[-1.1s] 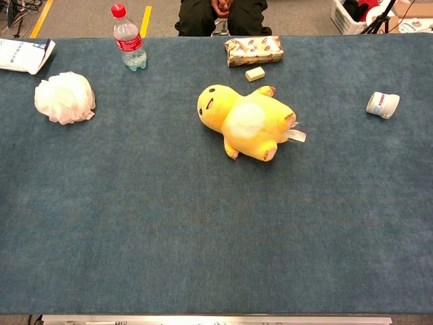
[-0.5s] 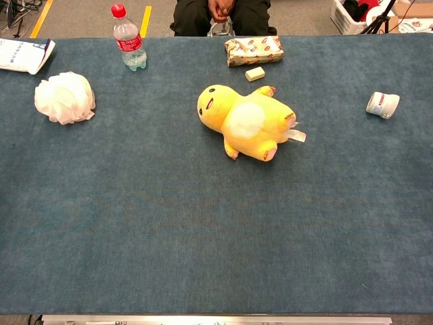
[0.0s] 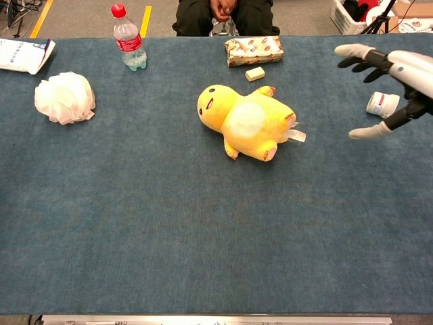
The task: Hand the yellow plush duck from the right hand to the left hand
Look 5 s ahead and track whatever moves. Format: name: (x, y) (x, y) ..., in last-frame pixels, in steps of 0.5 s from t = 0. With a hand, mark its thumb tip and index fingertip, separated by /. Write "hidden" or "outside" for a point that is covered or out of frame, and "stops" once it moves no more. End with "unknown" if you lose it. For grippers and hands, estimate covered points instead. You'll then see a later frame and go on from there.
yellow plush duck: (247, 122) (247, 122) (238, 123) (233, 104) (210, 83) (177, 80) (152, 74) (135, 77) (121, 79) (116, 83) (114, 88)
left robot hand: outside outside outside outside outside (37, 106)/(56, 30) (65, 98)/(89, 32) (81, 86)/(100, 32) (92, 83)/(109, 40) (96, 84)/(111, 50) (99, 85)/(112, 58)
right robot hand: (350, 135)/(336, 50) (295, 148)/(276, 79) (260, 147)/(238, 95) (255, 122)/(236, 73) (243, 104)/(216, 45) (219, 103)/(183, 40) (198, 99)/(158, 35) (181, 102)/(140, 39) (165, 103)/(122, 41) (160, 102)/(117, 42) (158, 104)/(115, 46)

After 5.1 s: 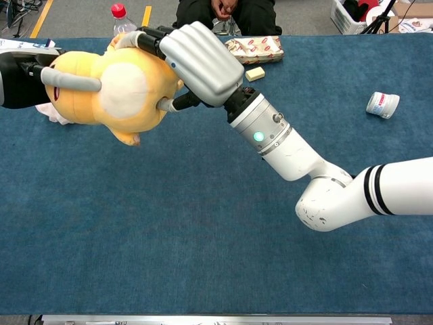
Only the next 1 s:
yellow plush duck: (114, 89) (107, 85) (97, 87)
left robot hand: (100, 85)/(112, 60) (91, 83)/(102, 58) (78, 82)/(88, 58)
right robot hand: (158, 104)/(115, 47) (160, 102)/(121, 25) (200, 82)/(167, 4)

